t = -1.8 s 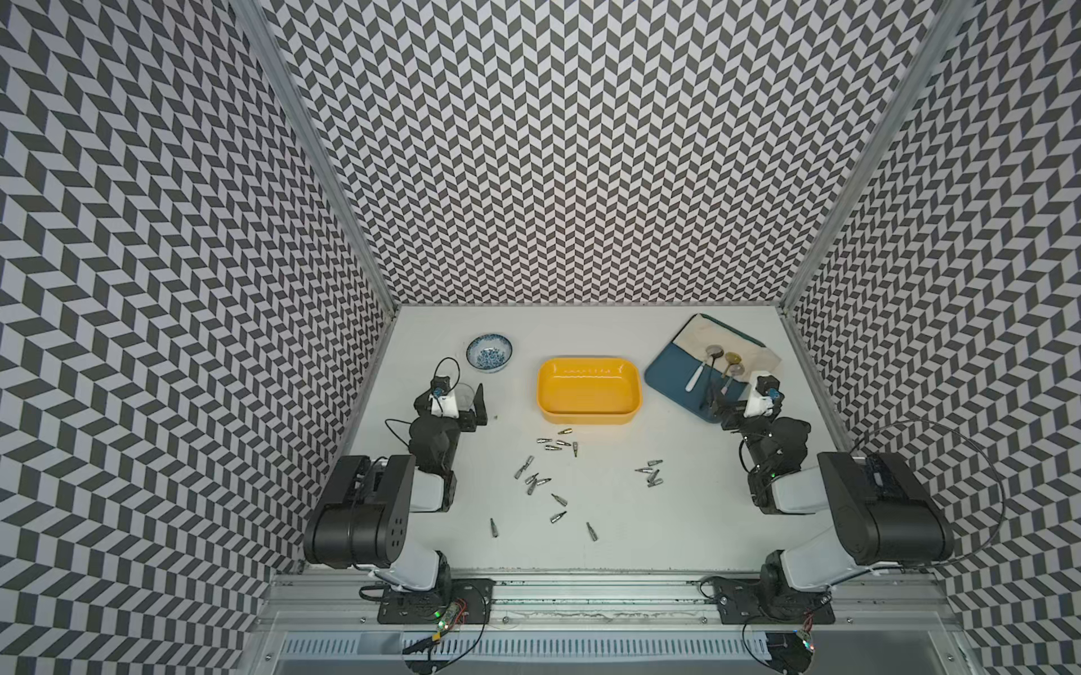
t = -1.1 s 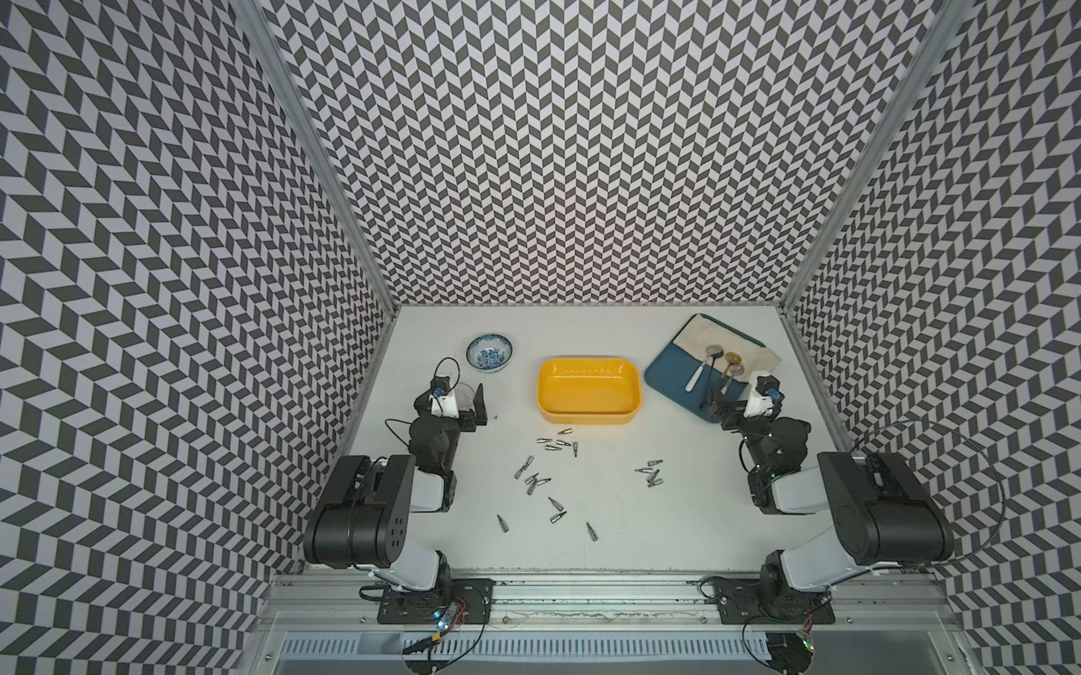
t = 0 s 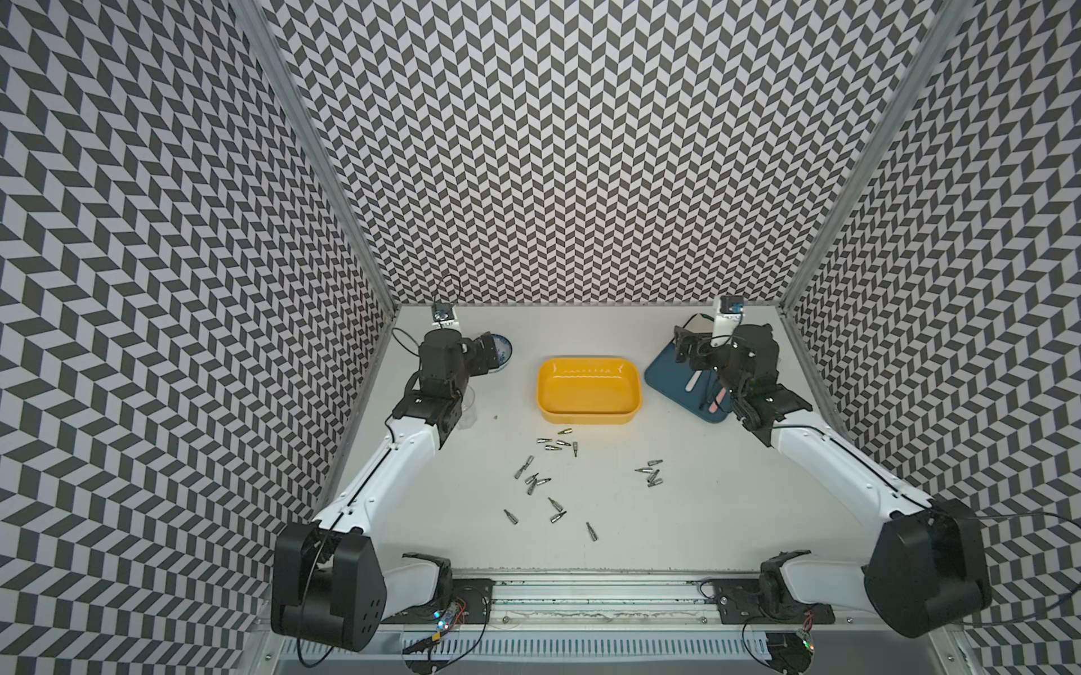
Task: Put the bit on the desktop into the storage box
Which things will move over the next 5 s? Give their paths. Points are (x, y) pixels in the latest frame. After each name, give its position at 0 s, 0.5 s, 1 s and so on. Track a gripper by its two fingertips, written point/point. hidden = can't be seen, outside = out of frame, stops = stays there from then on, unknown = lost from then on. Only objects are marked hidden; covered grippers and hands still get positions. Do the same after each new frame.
robot's left gripper: (445, 343)/(488, 335) (492, 434)/(530, 428) (490, 492)/(529, 483) (493, 508)/(531, 500) (495, 513)/(532, 505) (497, 516)/(530, 509) (494, 519)/(528, 512) (499, 518)/(524, 513) (504, 521)/(520, 518) stops
robot's right gripper: (677, 329)/(720, 327) (666, 394)/(707, 393) (663, 412)/(703, 412) (661, 415)/(701, 414) (659, 416)/(699, 415) (657, 418)/(697, 416) stops

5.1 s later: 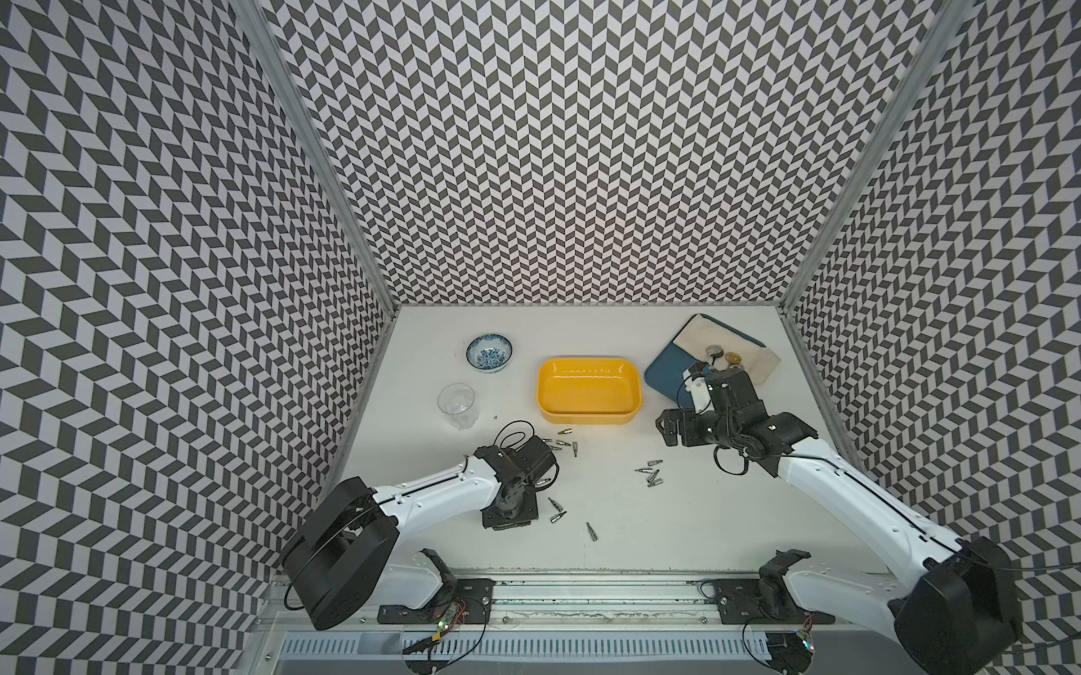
robot's left gripper: (510, 524)/(521, 522) (512, 524)/(518, 523) (513, 520)/(518, 519) (544, 406)/(549, 406) (567, 392)/(571, 392) (572, 390)/(576, 391) (571, 390)/(578, 391) (568, 366)/(582, 367) (558, 353)/(574, 353) (547, 365)/(564, 365) (544, 372)/(561, 372)
robot's right gripper: (656, 424)/(695, 420) (656, 425)/(695, 420) (651, 434)/(690, 430) (647, 450)/(685, 448) (636, 465)/(673, 463) (632, 473)/(668, 470) (630, 478)/(665, 473) (626, 483)/(658, 476) (623, 491)/(654, 483) (628, 488)/(659, 479) (637, 490)/(667, 482)

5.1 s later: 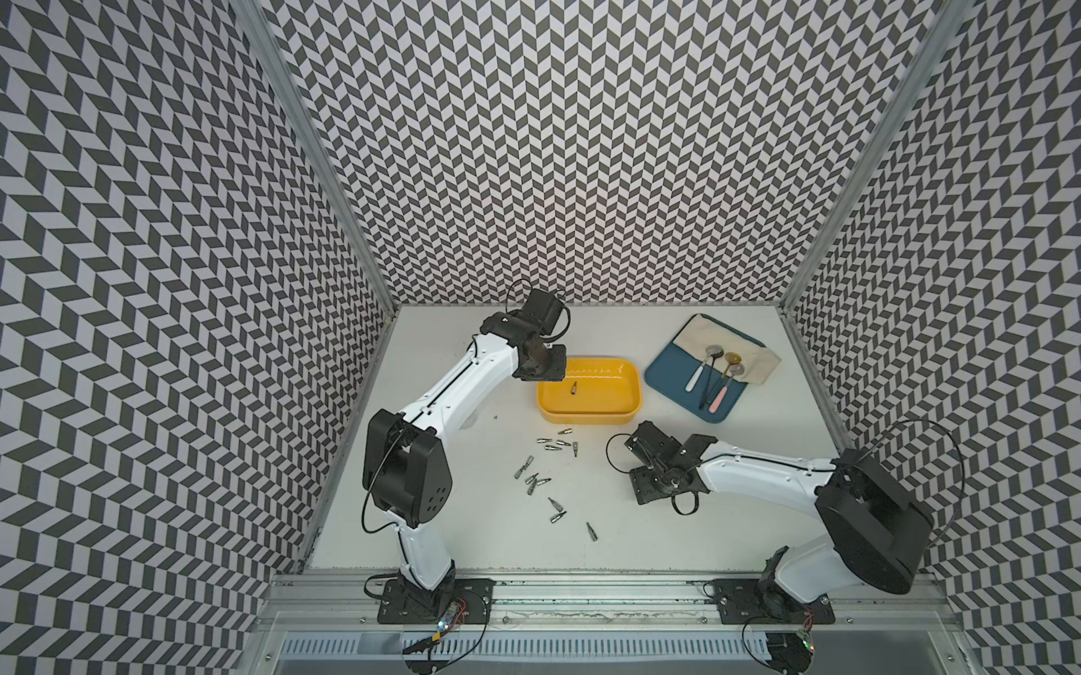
robot's left gripper: (543, 372)/(560, 372) (537, 378)/(554, 378) (535, 381)/(552, 381) (531, 386)/(549, 386) (528, 391)/(546, 390) (525, 405)/(544, 405) (536, 429)/(555, 430) (540, 454)/(560, 455) (546, 482)/(566, 483) (571, 511)/(591, 513) (584, 532)/(605, 536)
robot's right gripper: (638, 490)/(668, 482) (643, 483)/(669, 476) (653, 475)/(678, 471) (649, 474)/(670, 470) (651, 477)/(670, 473) (651, 475)/(666, 471) (654, 474)/(663, 472) (658, 475)/(663, 474) (634, 398)/(638, 397) (607, 390)/(611, 389) (609, 397)/(613, 396)

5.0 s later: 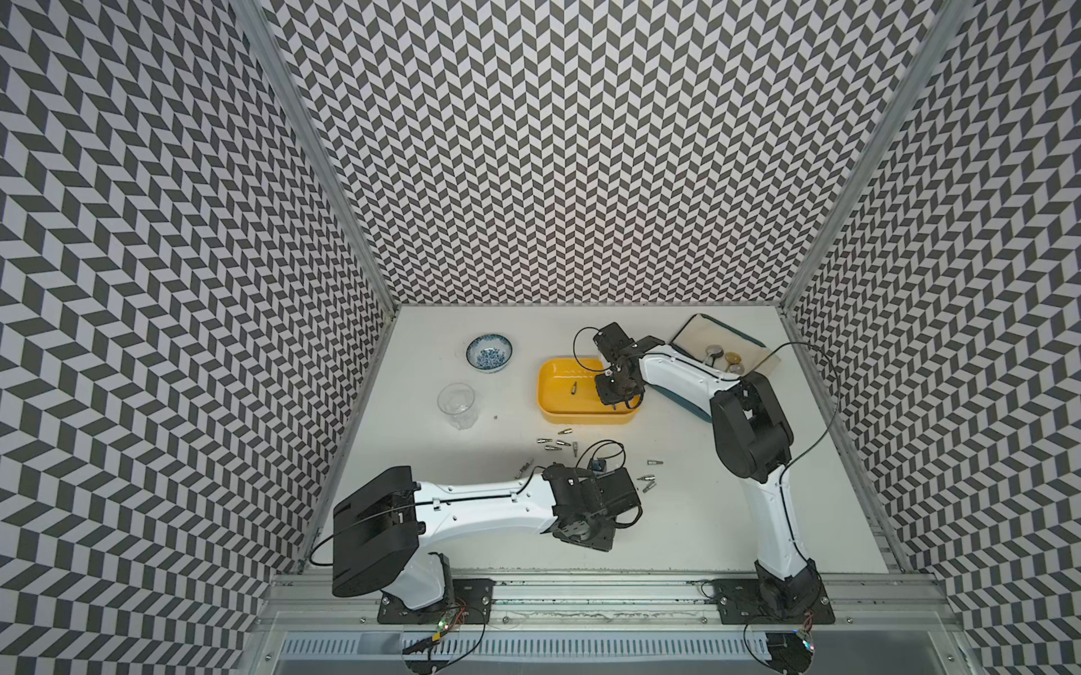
robot's left gripper: (584, 532)/(605, 536) (584, 535)/(605, 540) (583, 535)/(604, 540) (582, 534)/(603, 538) (585, 535)/(599, 539) (587, 536)/(595, 538) (585, 533)/(590, 534) (592, 433)/(597, 434) (573, 392)/(578, 393) stops
robot's right gripper: (609, 397)/(613, 396) (607, 399)/(614, 397) (603, 399)/(617, 395) (604, 396)/(619, 392) (606, 395)/(620, 391) (609, 381)/(624, 378) (633, 391)/(650, 388) (662, 420)/(688, 421) (662, 451)/(688, 453) (649, 475)/(673, 475) (646, 487)/(669, 486)

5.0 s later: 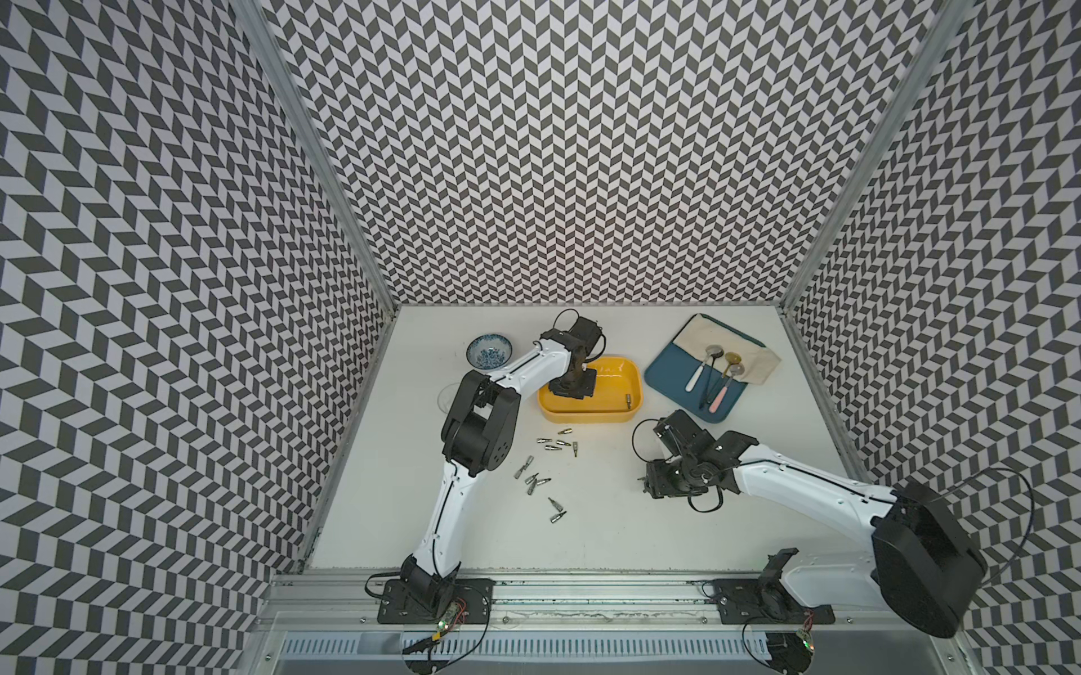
robot's left gripper: (575, 394)/(579, 395) (574, 394)/(580, 395) (570, 393)/(582, 395) (569, 373)/(584, 375) (564, 360)/(581, 362) (560, 357)/(577, 359) (556, 364)/(574, 366) (551, 363)/(569, 365) (547, 372)/(565, 374) (537, 381)/(556, 382) (537, 413)/(557, 415)
robot's right gripper: (646, 487)/(669, 486) (649, 489)/(670, 488) (645, 484)/(664, 483) (648, 483)/(666, 481) (647, 478)/(666, 474) (645, 468)/(665, 464) (645, 460)/(664, 456) (643, 458)/(660, 454) (641, 458)/(654, 455) stops

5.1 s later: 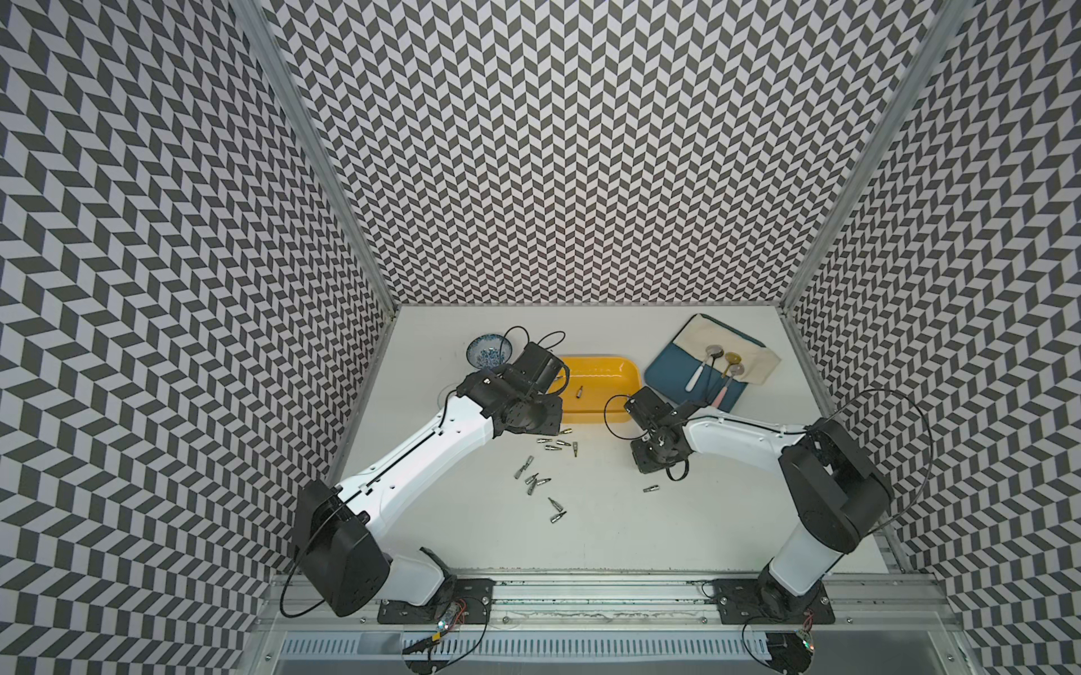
small metal bit: hidden hidden (659, 451) (665, 452) (672, 454) (679, 457) (686, 461) (693, 467) (698, 472) (702, 479) (706, 486)
robot's left gripper: (537, 418)/(557, 420) (535, 439)/(556, 440) (544, 481)/(564, 483) (541, 504)/(562, 505) (545, 506)/(567, 506) (540, 507)/(567, 508) (539, 498)/(565, 499) (539, 499)/(565, 501) (541, 502)/(565, 503) (544, 505)/(564, 507) (548, 509)/(562, 511)
robot's right gripper: (646, 463)/(651, 462) (642, 441)/(646, 440) (613, 379)/(617, 378) (608, 387)/(612, 386) (605, 389)/(617, 386) (612, 364)/(630, 360) (637, 384)/(656, 380) (663, 394)/(683, 392) (669, 411)/(690, 410) (673, 423)/(694, 423) (680, 449)/(704, 450)

